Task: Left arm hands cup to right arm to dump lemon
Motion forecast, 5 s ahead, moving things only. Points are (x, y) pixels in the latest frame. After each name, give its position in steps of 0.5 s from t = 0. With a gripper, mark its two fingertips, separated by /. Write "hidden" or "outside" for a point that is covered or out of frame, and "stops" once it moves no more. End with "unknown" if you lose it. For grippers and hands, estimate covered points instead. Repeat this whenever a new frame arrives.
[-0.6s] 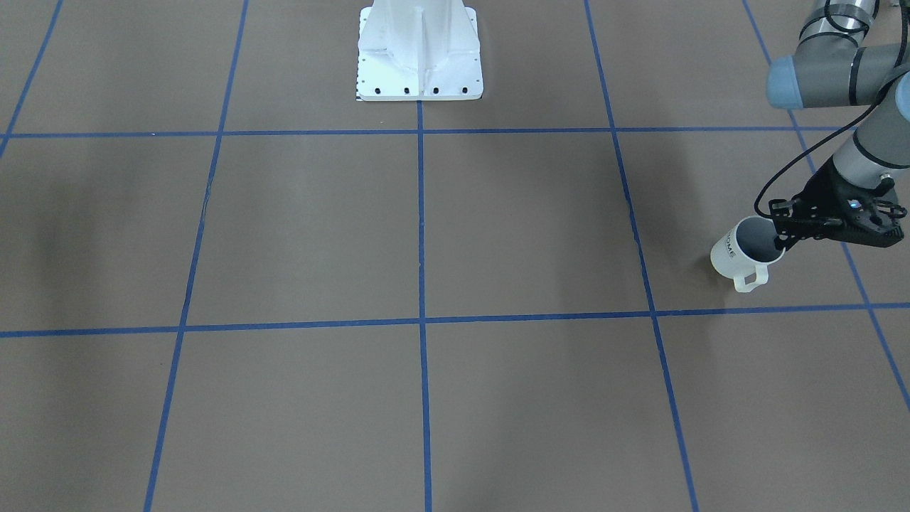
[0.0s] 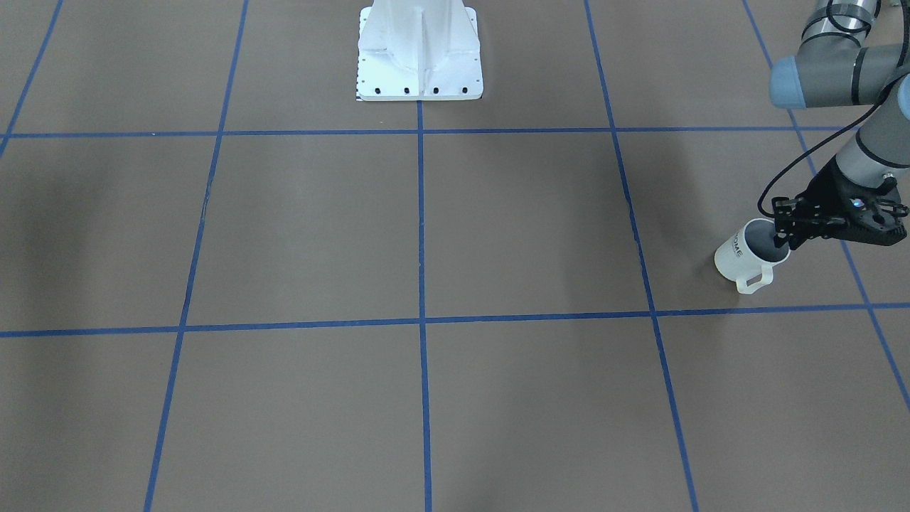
robot's left gripper: (788, 247)/(777, 245) (882, 243)/(825, 234) outside outside outside outside outside stops

